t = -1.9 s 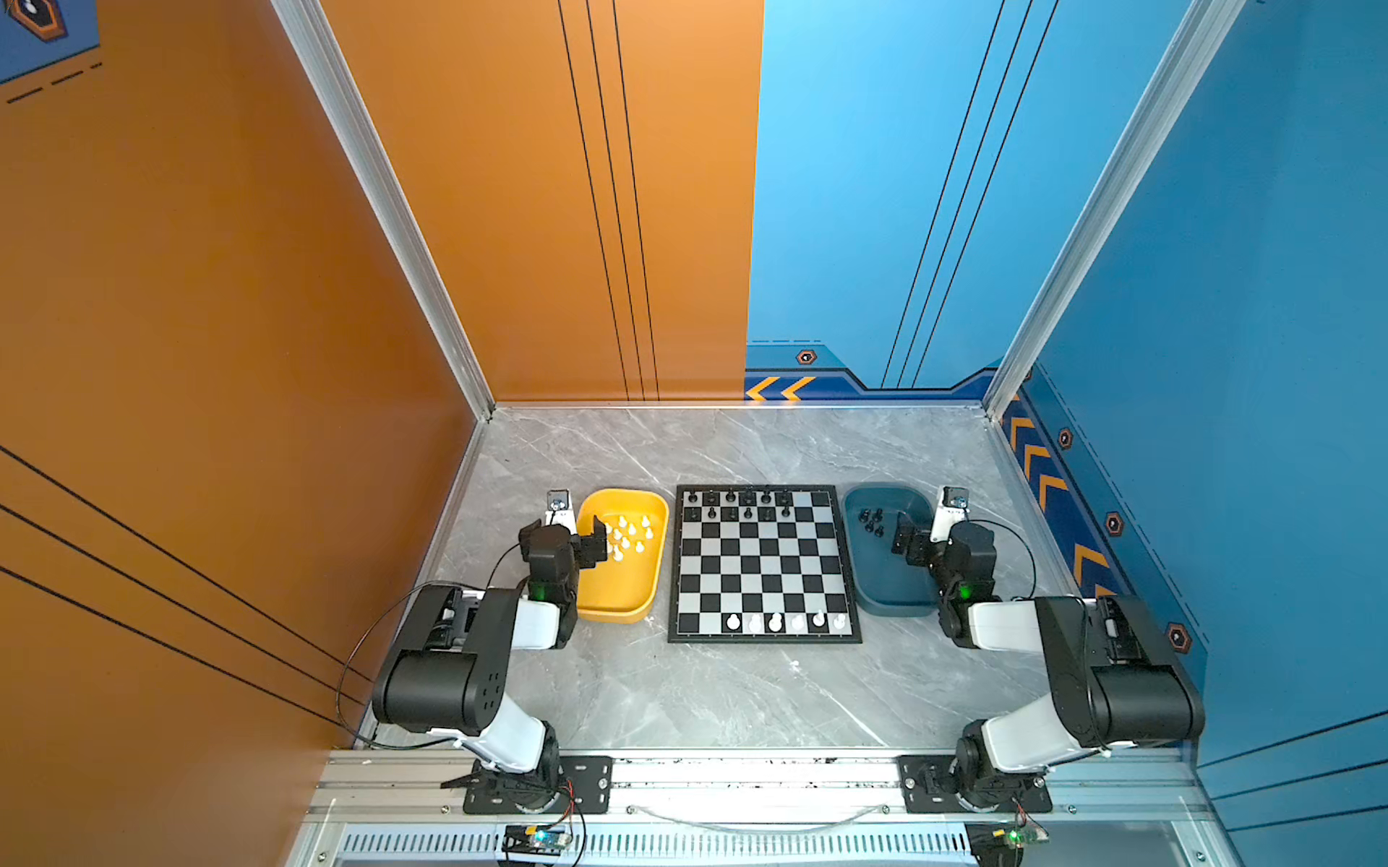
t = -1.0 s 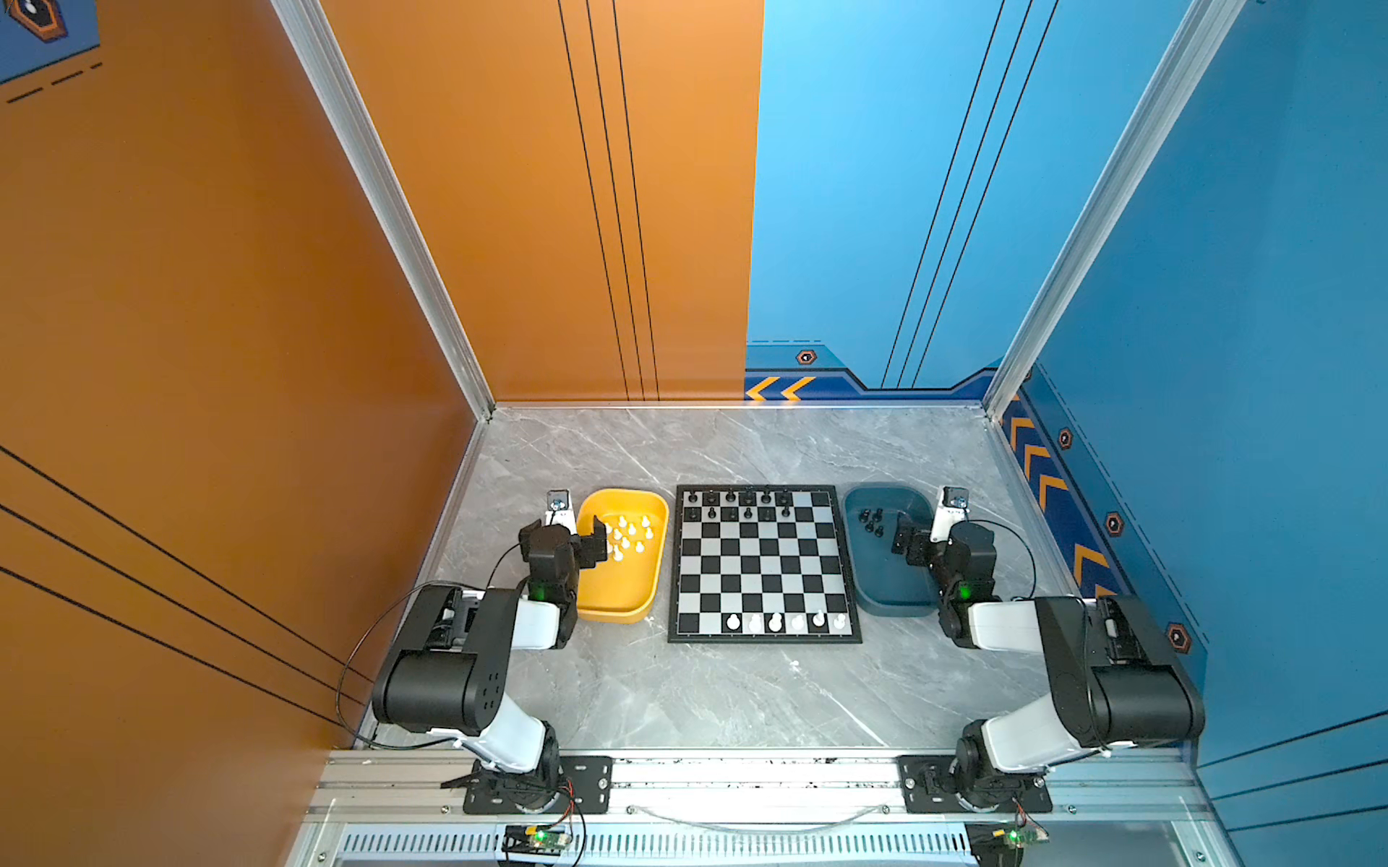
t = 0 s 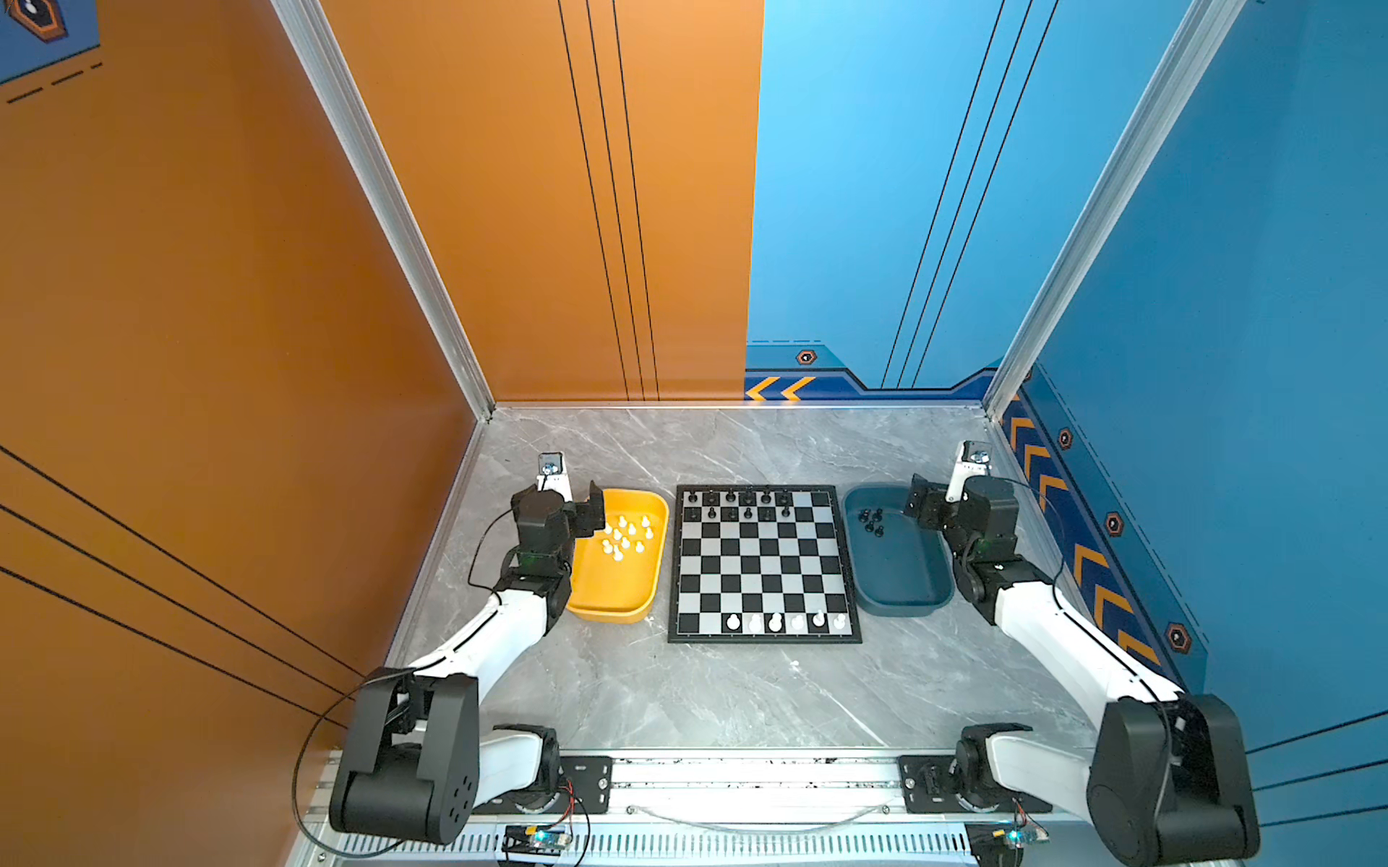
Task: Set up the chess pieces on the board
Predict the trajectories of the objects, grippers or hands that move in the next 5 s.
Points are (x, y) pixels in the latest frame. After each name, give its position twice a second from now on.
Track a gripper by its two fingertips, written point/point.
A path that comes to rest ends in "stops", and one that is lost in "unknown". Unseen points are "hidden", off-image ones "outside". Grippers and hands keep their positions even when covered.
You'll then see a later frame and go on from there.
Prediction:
robot's left gripper: (539, 488)/(592, 485) (600, 470)/(647, 476) (616, 474)/(660, 481) stops
robot's right gripper: (915, 478)/(969, 486) (905, 475)/(944, 479) (886, 498)/(913, 501) (885, 511)/(905, 513) (882, 517)/(894, 519) stops

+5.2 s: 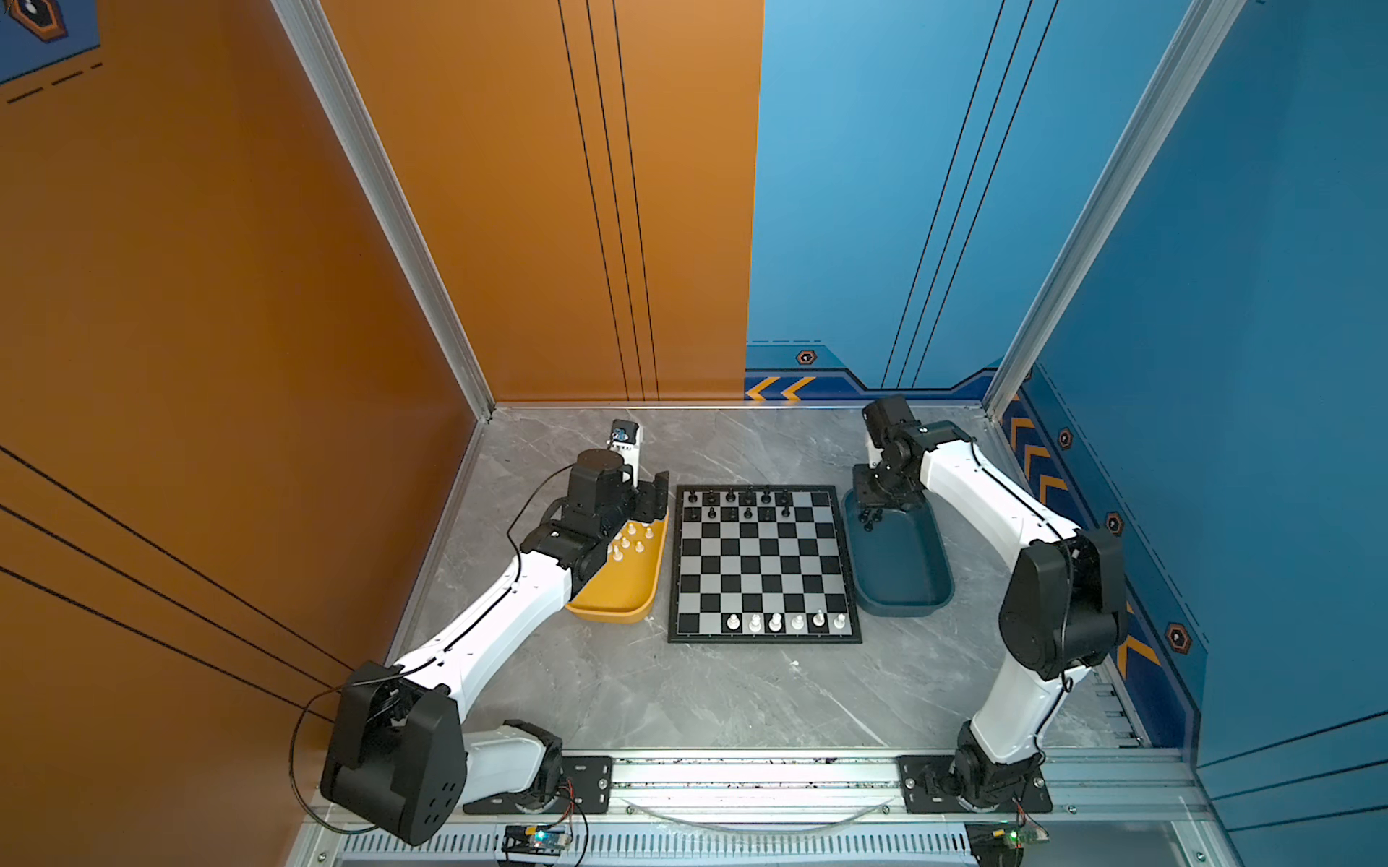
robot's right gripper: (870, 500)/(874, 500) (821, 497)/(826, 497) (805, 507)/(809, 507) (804, 507)/(807, 507) (804, 507)/(807, 507) (804, 508)/(808, 508) (804, 509)/(807, 508) (799, 512)/(812, 510) (827, 479)/(845, 477) (887, 521)/(901, 523) (875, 524)/(888, 526)

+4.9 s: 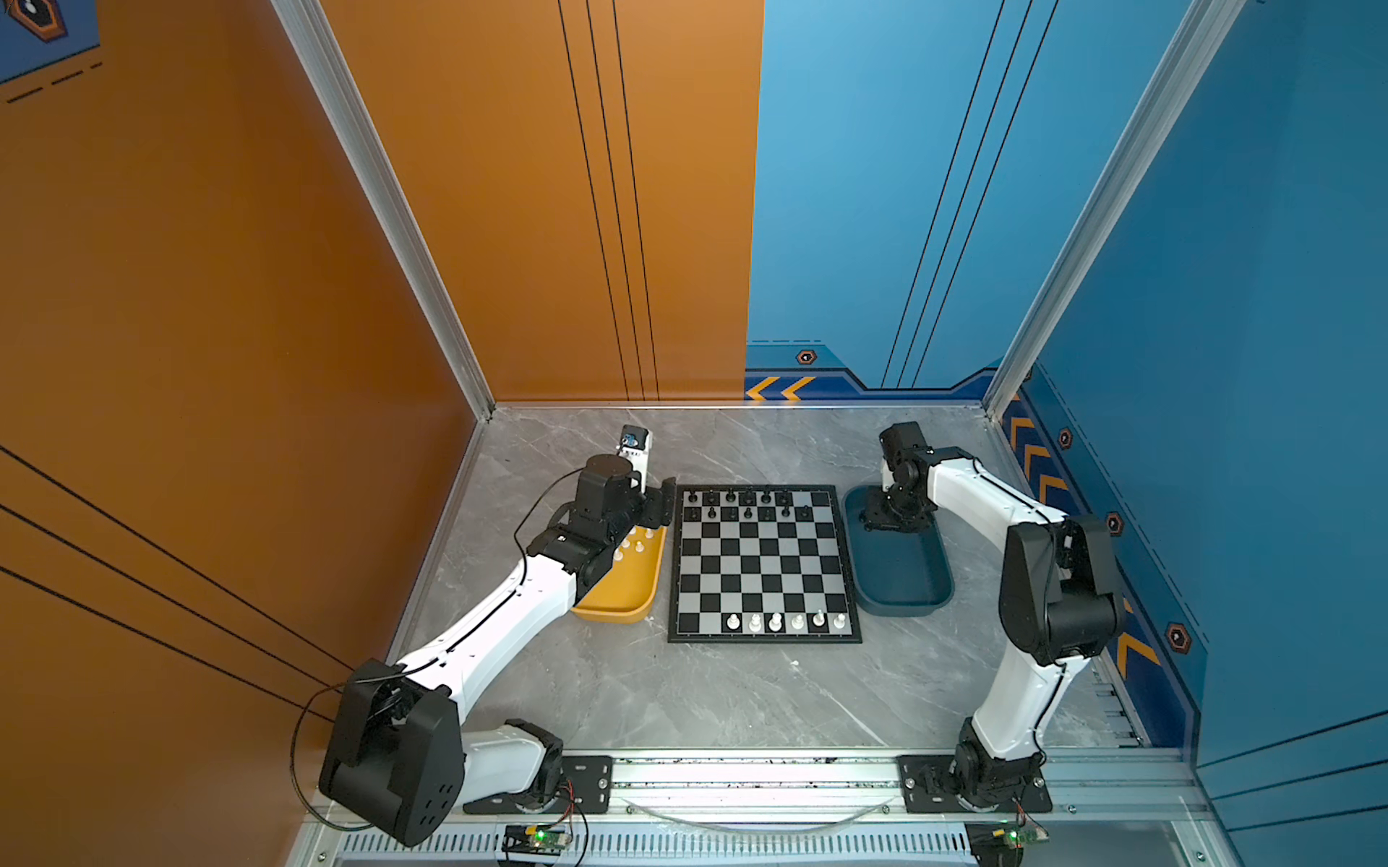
black chess pawn: (870, 525) (870, 525) (870, 525) (870, 525) (870, 525) hidden hidden (819, 512) stops
robot's right gripper: (875, 524)/(888, 525) (870, 523)/(883, 524) (866, 521)/(879, 523) (866, 520)/(875, 521) (869, 520)/(872, 520) (875, 513)/(879, 513) (828, 488)/(831, 488) (817, 511)/(820, 511) stops

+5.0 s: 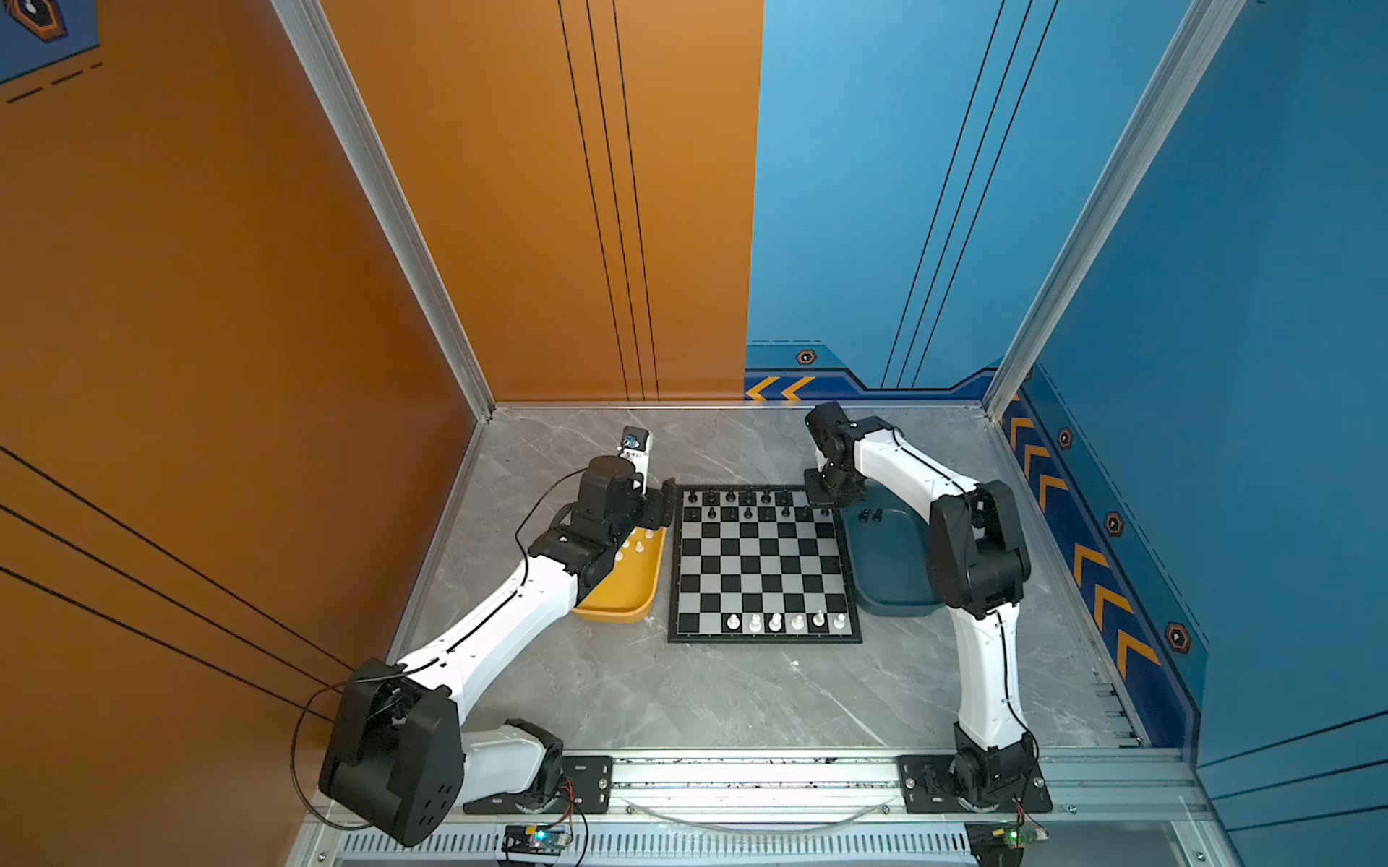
robot's left gripper: (627, 473)/(672, 482) (627, 473)/(672, 483) (627, 473)/(672, 483) (627, 473)/(671, 482) (626, 472)/(671, 482) (630, 473)/(674, 482) (631, 473)/(675, 482) (631, 473)/(675, 483) (628, 475)/(672, 485) (578, 480)/(621, 482) (567, 522)/(600, 519)
robot's right gripper: (824, 505)/(827, 505) (824, 505)/(827, 505) (820, 505)/(829, 505) (816, 505)/(833, 504) (848, 460)/(864, 460) (881, 497)/(897, 498) (869, 507)/(887, 508) (866, 510)/(883, 512) (862, 515)/(879, 517) (871, 497)/(889, 500) (870, 511)/(888, 515)

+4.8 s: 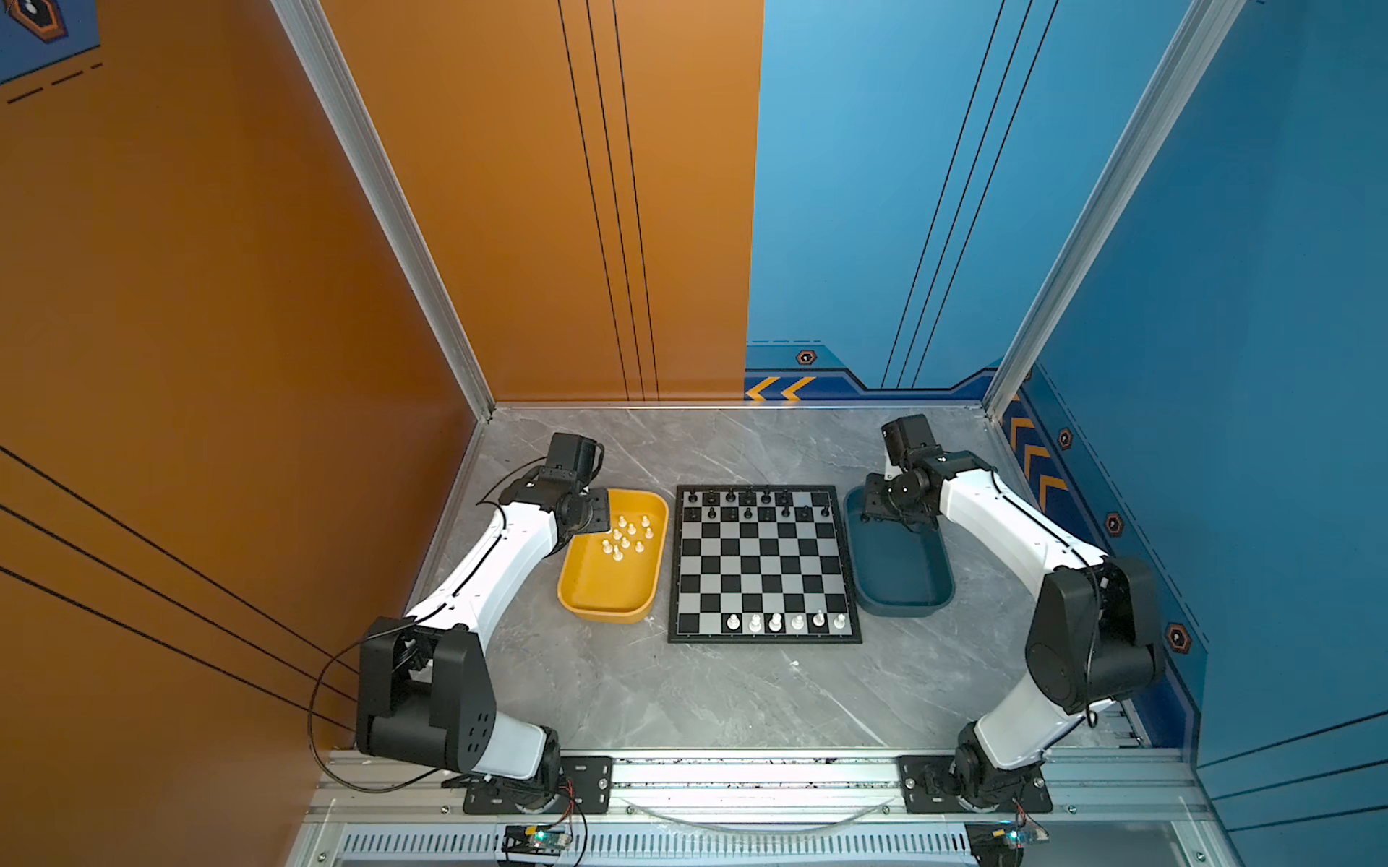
robot's left gripper: (564, 517)/(600, 513) (576, 533)/(605, 529) (581, 541)/(609, 538) (588, 543)/(613, 541) (606, 543)/(628, 542) (609, 545)/(627, 544) (616, 548)/(627, 547) (621, 547)/(624, 547) (636, 531)/(639, 532) (688, 553)/(691, 554) (706, 597)/(709, 598)
robot's right gripper: (869, 505)/(887, 508) (866, 518)/(884, 522) (863, 516)/(881, 520) (863, 517)/(881, 521) (863, 517)/(880, 521) (863, 517)/(880, 520) (863, 517)/(880, 521) (862, 517)/(880, 521) (861, 524)/(878, 528) (856, 529)/(873, 533) (854, 541)/(872, 544)

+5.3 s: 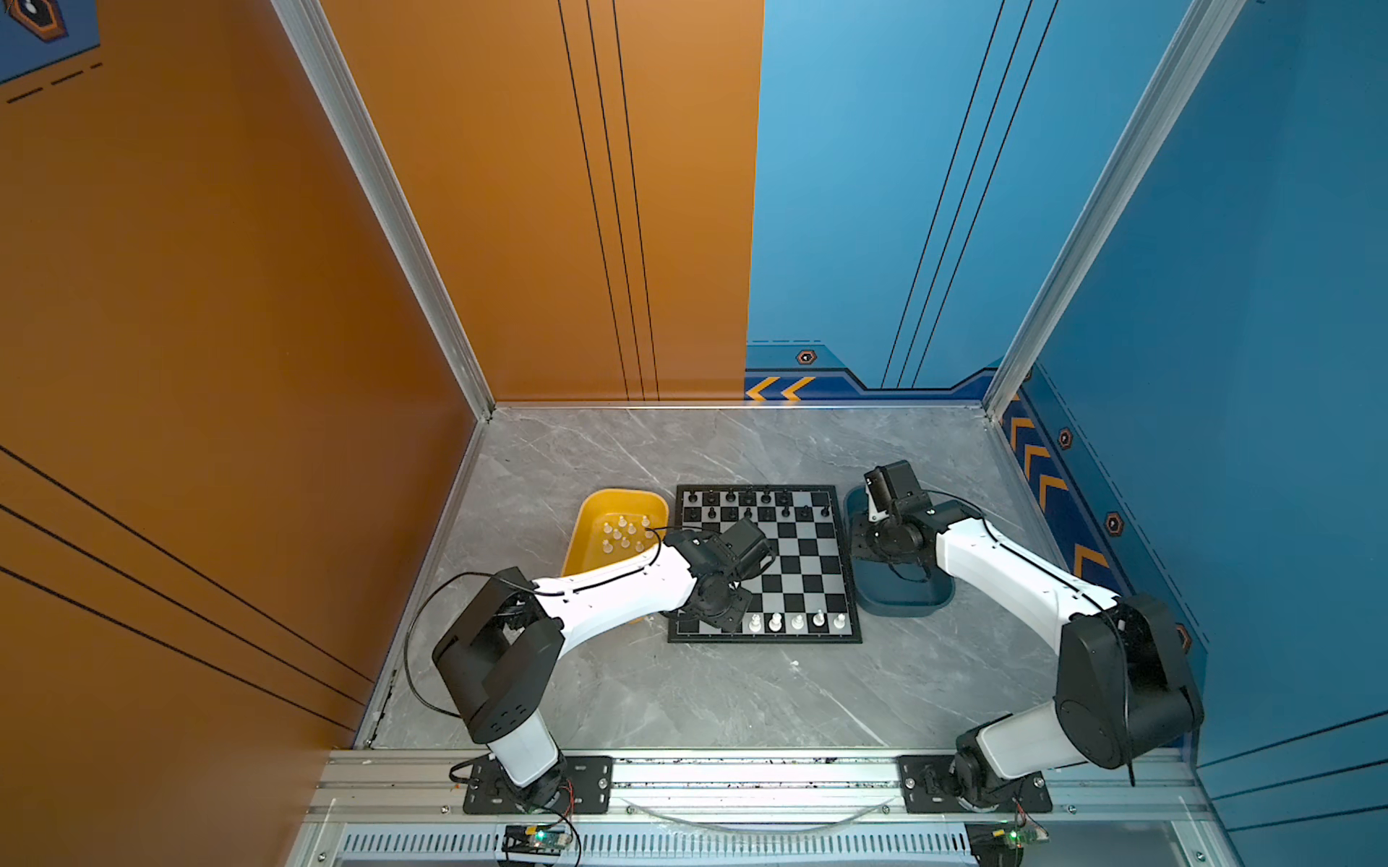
robot's left gripper: (719, 611)/(721, 613) (715, 616)/(718, 618) (712, 617)/(715, 619) (711, 615)/(719, 619) (708, 612)/(723, 619) (679, 563)/(701, 569) (601, 548)/(624, 548) (595, 547)/(616, 546) stops
robot's right gripper: (851, 542)/(868, 545) (852, 543)/(869, 545) (850, 544)/(868, 546) (850, 544)/(868, 546) (850, 545)/(869, 548) (849, 544)/(875, 548) (843, 532)/(879, 536) (852, 518)/(889, 525) stops

